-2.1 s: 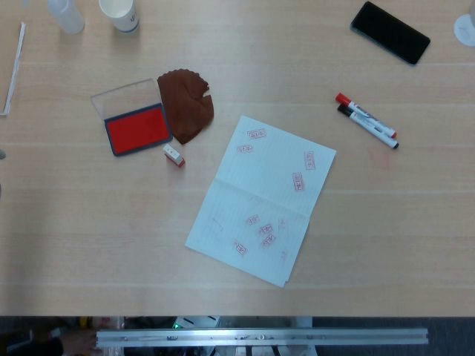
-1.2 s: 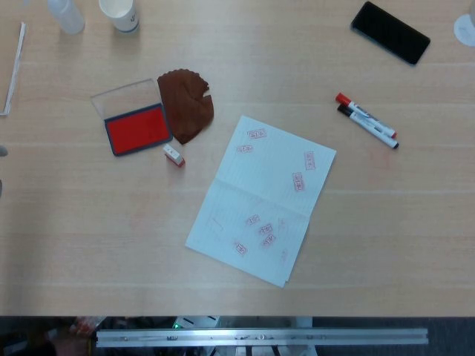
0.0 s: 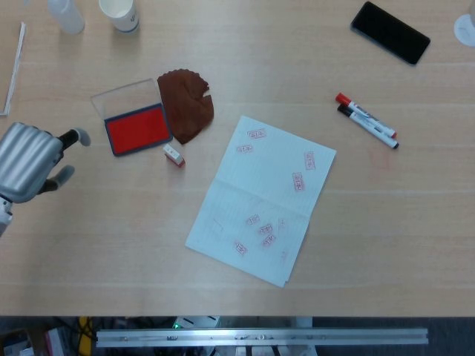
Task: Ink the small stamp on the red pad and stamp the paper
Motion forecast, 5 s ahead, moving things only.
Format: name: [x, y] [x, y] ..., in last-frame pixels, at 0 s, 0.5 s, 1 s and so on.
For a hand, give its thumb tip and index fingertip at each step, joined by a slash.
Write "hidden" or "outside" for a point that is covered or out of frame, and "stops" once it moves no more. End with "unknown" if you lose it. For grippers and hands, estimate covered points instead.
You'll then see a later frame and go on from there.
silver five-fingered robot hand: [70, 169]/[87, 143] [105, 163]/[122, 142] [135, 159]/[157, 141] [150, 159]/[170, 142] [157, 157]/[177, 141] [163, 159]/[180, 143] [164, 160]/[180, 145] [166, 161]/[181, 147] [167, 162]/[180, 149] [166, 164]/[179, 152] [162, 161]/[175, 151]

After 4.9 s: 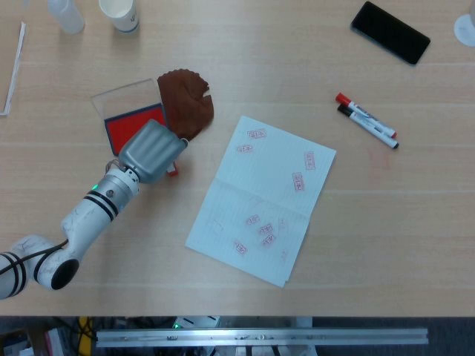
small white and red stamp: [170, 165] [161, 147] [137, 130] [137, 130] [140, 130] [144, 132] [163, 151] [186, 174] hidden hidden hidden
silver five-fingered robot hand: [164, 165]/[177, 154] [154, 148]/[168, 136] [131, 131]/[145, 119] [131, 131]/[145, 120] [134, 132]/[149, 121] [138, 134]/[153, 123] [157, 152]/[171, 142] [189, 187]/[204, 180] [207, 211]/[221, 205] [213, 221]/[228, 216] [215, 221]/[230, 217]

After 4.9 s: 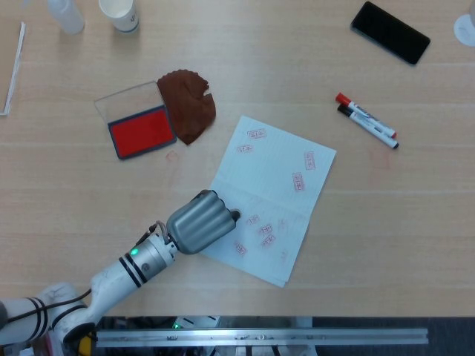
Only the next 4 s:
small white and red stamp: hidden hidden hidden [196, 184] [175, 174] [165, 170] stops
silver five-fingered robot hand: [215, 222]/[229, 217] [216, 220]/[231, 215] [211, 210]/[226, 205] [197, 193]/[212, 186] [169, 175]/[183, 167] [159, 172]/[174, 163] [156, 174]/[181, 157] [121, 169]/[150, 135] [50, 163]/[65, 128]

